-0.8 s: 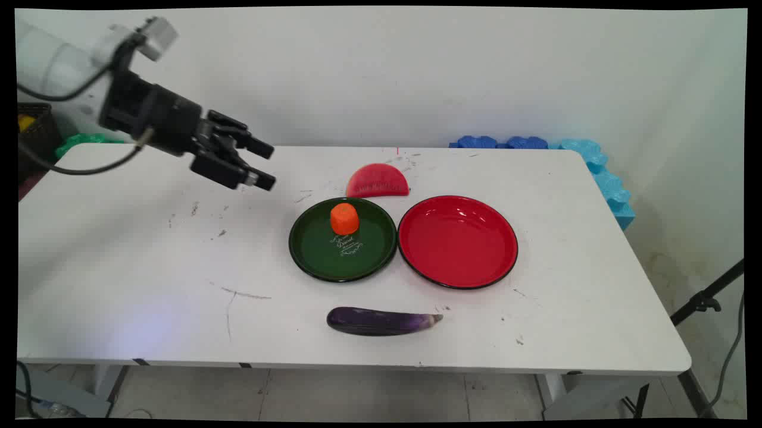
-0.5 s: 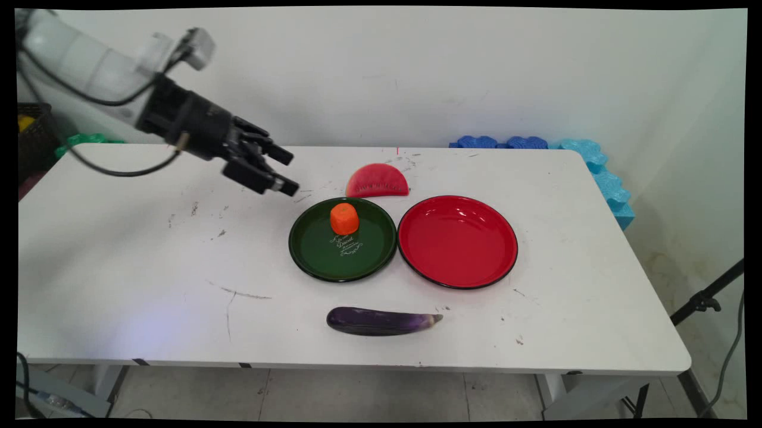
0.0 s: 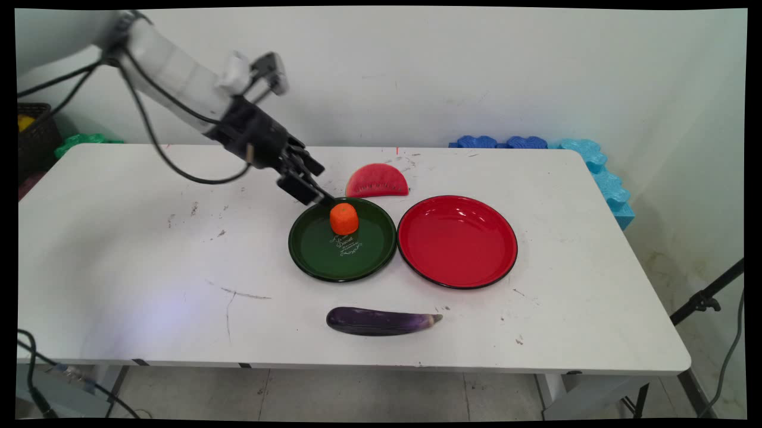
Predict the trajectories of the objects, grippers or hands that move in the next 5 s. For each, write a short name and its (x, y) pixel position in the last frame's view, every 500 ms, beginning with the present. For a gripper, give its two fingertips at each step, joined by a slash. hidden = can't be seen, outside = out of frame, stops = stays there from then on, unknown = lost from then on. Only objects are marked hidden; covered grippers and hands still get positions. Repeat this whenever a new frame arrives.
orange carrot piece: (344, 219) (344, 219) (344, 218) (344, 218) (343, 218) (342, 219) (341, 221) (341, 223) (343, 227) (353, 215) (376, 209)
black robot gripper: (332, 203)/(323, 171) (343, 226)/(336, 194) (352, 242)/(346, 210) (351, 242)/(346, 212) (350, 241)/(346, 213) (348, 238)/(345, 213) (343, 235)/(343, 214) (345, 240)/(344, 216) (349, 237)/(347, 219) (358, 224)/(357, 207) (386, 218)/(383, 202)

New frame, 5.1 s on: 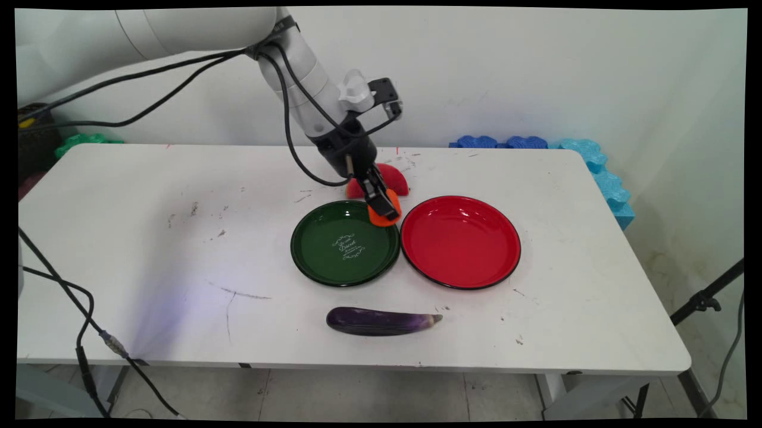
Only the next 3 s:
orange carrot piece: (383, 208) (399, 238) (402, 277) (403, 289) (404, 288) (401, 293) (400, 295)
black robot gripper: (394, 218)/(391, 201) (410, 250)/(406, 231) (410, 290)/(407, 269) (410, 302)/(408, 282) (411, 300)/(408, 281) (407, 307)/(406, 285) (401, 314)/(402, 283)

